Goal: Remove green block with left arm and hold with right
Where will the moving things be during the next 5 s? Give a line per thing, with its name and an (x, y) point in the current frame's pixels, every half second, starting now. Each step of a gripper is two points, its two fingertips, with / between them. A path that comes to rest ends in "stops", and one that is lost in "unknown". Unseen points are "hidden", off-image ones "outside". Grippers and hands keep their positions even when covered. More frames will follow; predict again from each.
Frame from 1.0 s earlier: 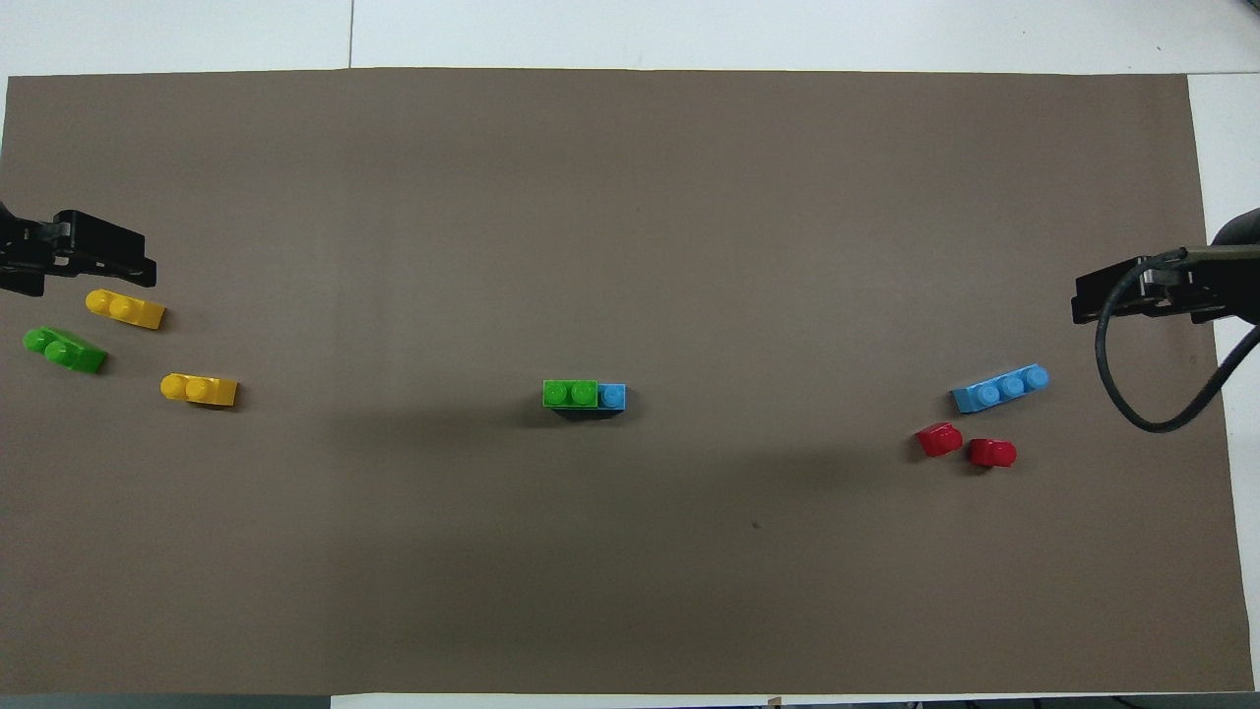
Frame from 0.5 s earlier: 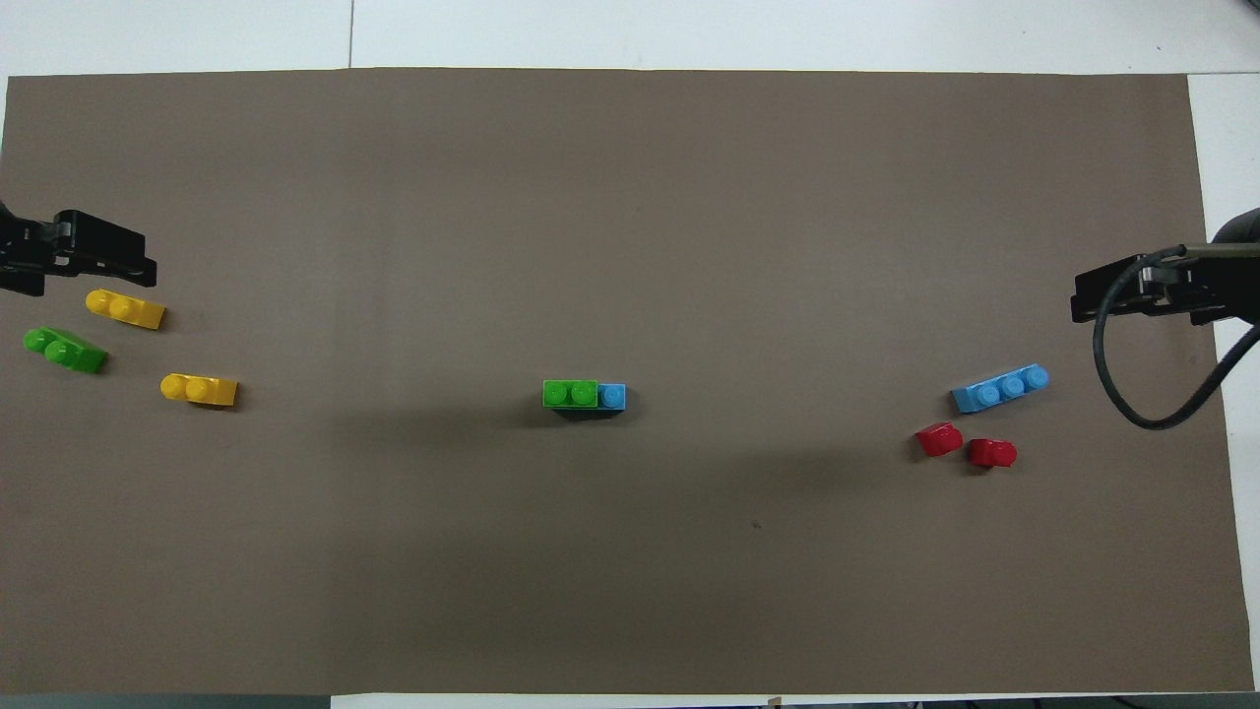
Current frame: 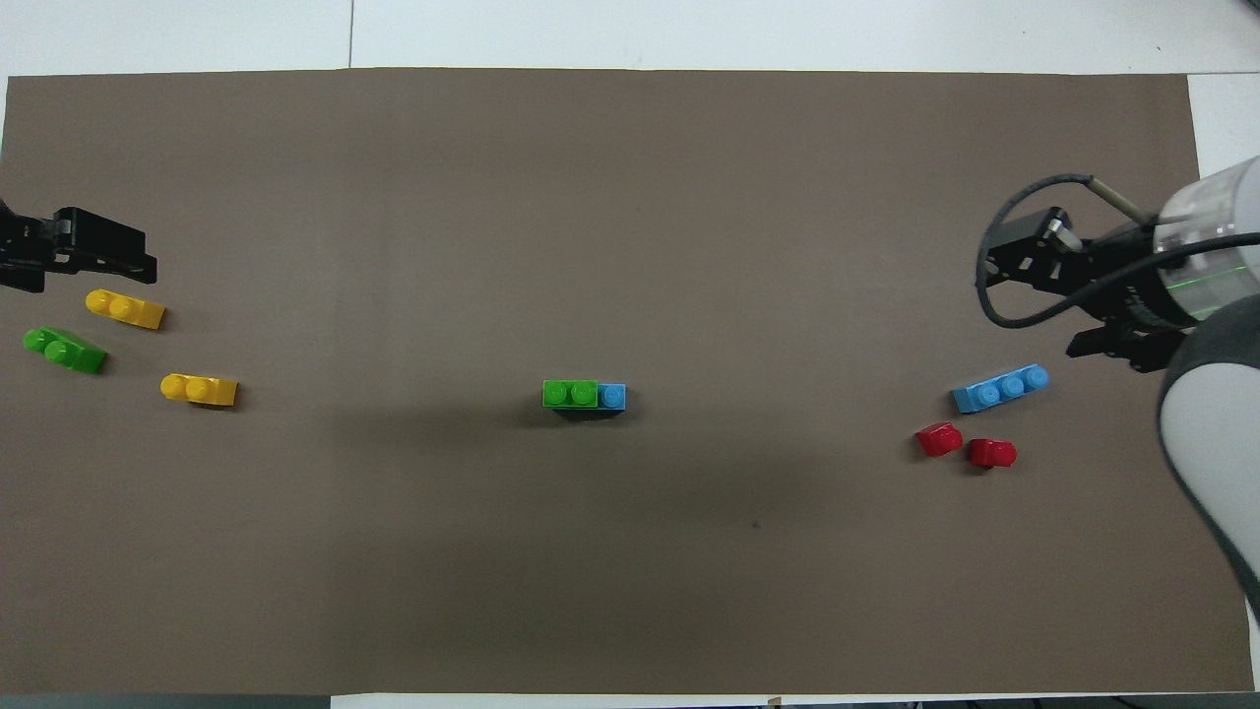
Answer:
robot's left gripper: (143, 269)/(37, 278) (160, 252)/(55, 276) (280, 255)/(192, 313) (373, 276)/(323, 363) (466, 312)/(456, 401) (527, 346)/(531, 427) (544, 361)/(555, 437) (547, 357)/(559, 431) (548, 360)/(559, 431) (549, 363)/(558, 422) (555, 376)/(559, 402)
robot's right gripper: (1071, 342)/(986, 280) (861, 363)/(826, 274) (732, 384)/(712, 304) (692, 399)/(679, 322) (655, 406)/(647, 333) (636, 418)/(630, 346) (625, 426)/(619, 356) (616, 420)/(612, 364) (612, 406)/(611, 381) stops

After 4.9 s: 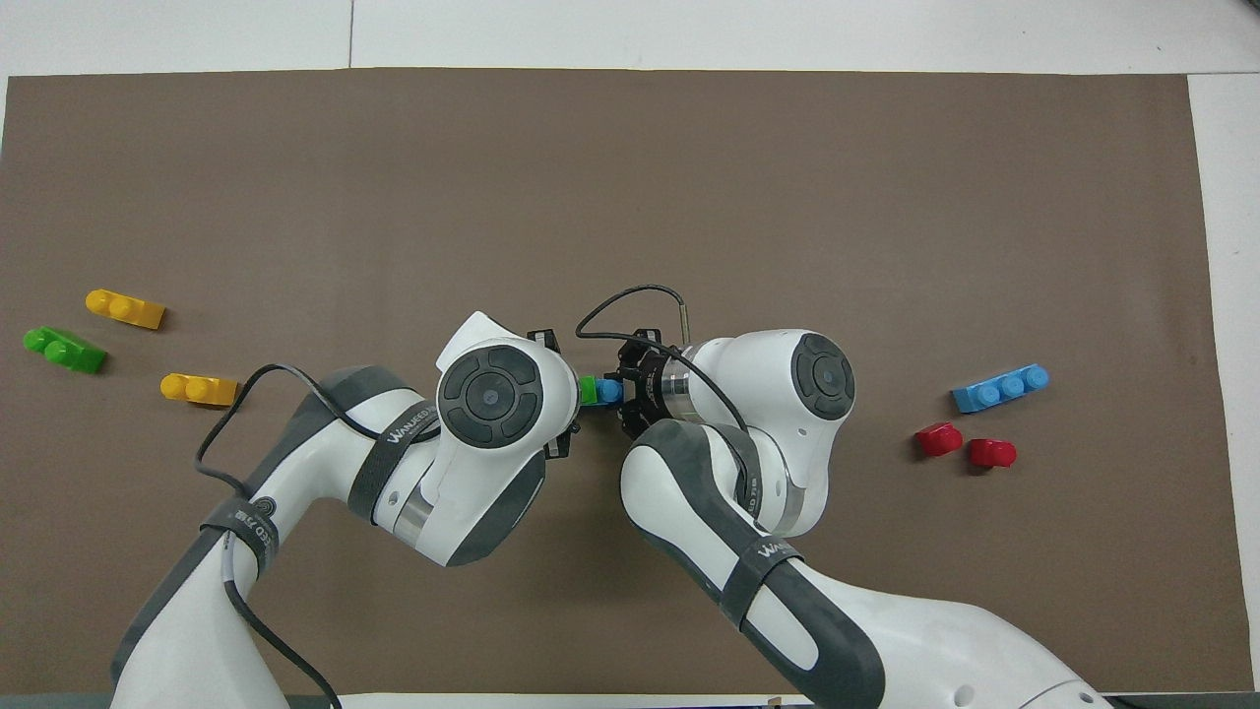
green block: (569, 390) (529, 367) (376, 322) (261, 309) (247, 296) stops
long blue block: (585, 392) (590, 382) (723, 335) (864, 327) (903, 330) (911, 335) stops
robot's left gripper: (555, 376)/(559, 402) (523, 353)/(527, 381) (371, 302)/(367, 331) (238, 284)/(229, 311) (240, 278)/(228, 301) (251, 275)/(237, 296) (249, 253)/(223, 291) (226, 204)/(175, 259) (179, 223)/(99, 261) (131, 279)/(32, 300) (126, 318)/(18, 333)
robot's right gripper: (612, 403)/(611, 378) (614, 397)/(612, 371) (739, 341)/(733, 315) (904, 332)/(897, 306) (926, 335)/(919, 310) (936, 341)/(930, 316) (936, 345)/(930, 320) (935, 352)/(926, 317) (998, 346)/(968, 274) (1121, 333)/(1046, 278) (1172, 340)/(1069, 311)

